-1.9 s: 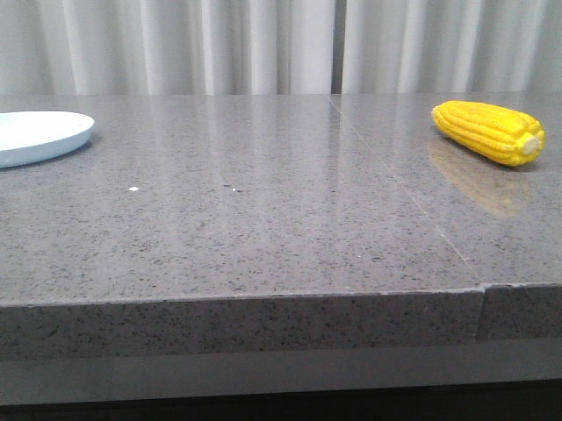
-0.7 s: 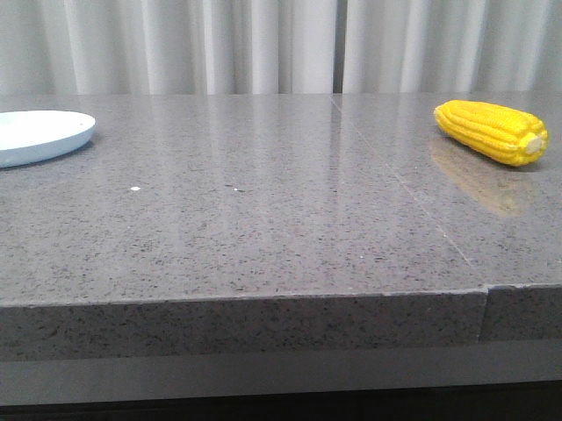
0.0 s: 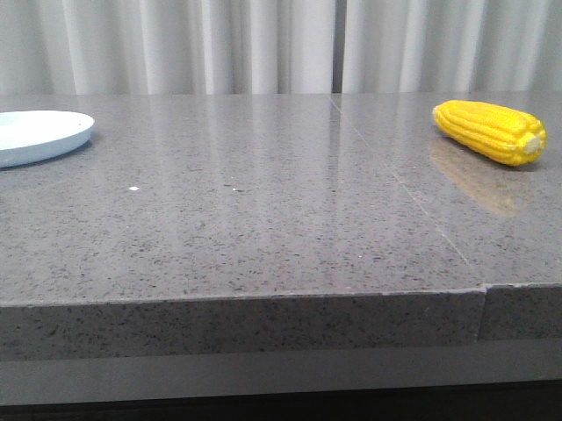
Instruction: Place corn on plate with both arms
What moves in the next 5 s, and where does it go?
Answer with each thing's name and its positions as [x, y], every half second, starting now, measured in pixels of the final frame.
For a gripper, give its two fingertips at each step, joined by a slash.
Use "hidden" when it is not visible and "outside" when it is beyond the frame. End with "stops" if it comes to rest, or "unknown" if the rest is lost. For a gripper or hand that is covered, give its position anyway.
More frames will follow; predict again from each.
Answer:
light blue plate: [7, 139] [7, 139] [7, 139] [7, 139] [7, 139] [7, 139] [15, 139] [14, 109] [134, 64] [241, 128] [251, 154]
robot's left gripper: outside outside outside outside outside outside outside outside [45, 23]/[47, 22] [166, 99]/[168, 98] [159, 120]/[188, 111]

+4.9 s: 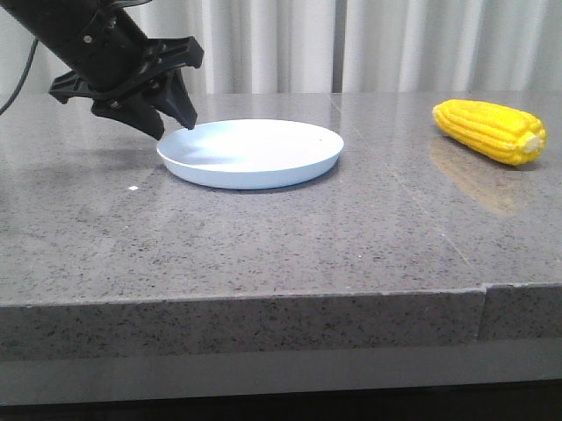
yellow corn cob: [489, 132] [489, 132] [489, 132] [489, 132] [489, 132] [489, 132] [494, 130] [455, 67] [346, 29] [278, 102] [256, 131]
robot's left gripper: [161, 119]/[187, 111] [152, 19]/[187, 12] outside outside stops
robot's right gripper: outside outside outside outside outside [483, 81]/[541, 82] [469, 131]/[504, 132] [453, 72]/[489, 72] [305, 16]/[345, 22] [242, 100]/[280, 109] [233, 93]/[289, 105]

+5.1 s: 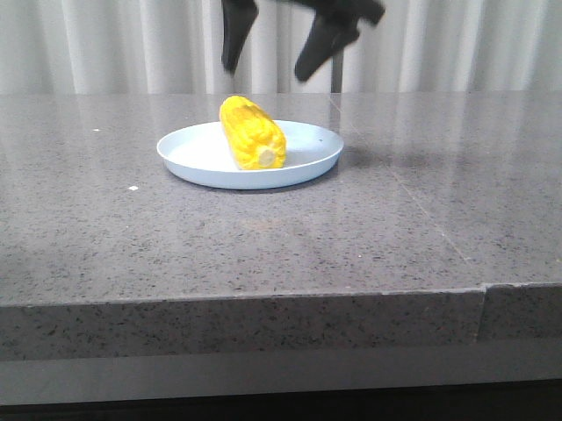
robot's right gripper: [236, 57]/[293, 69] outside outside outside outside outside outside outside outside outside outside

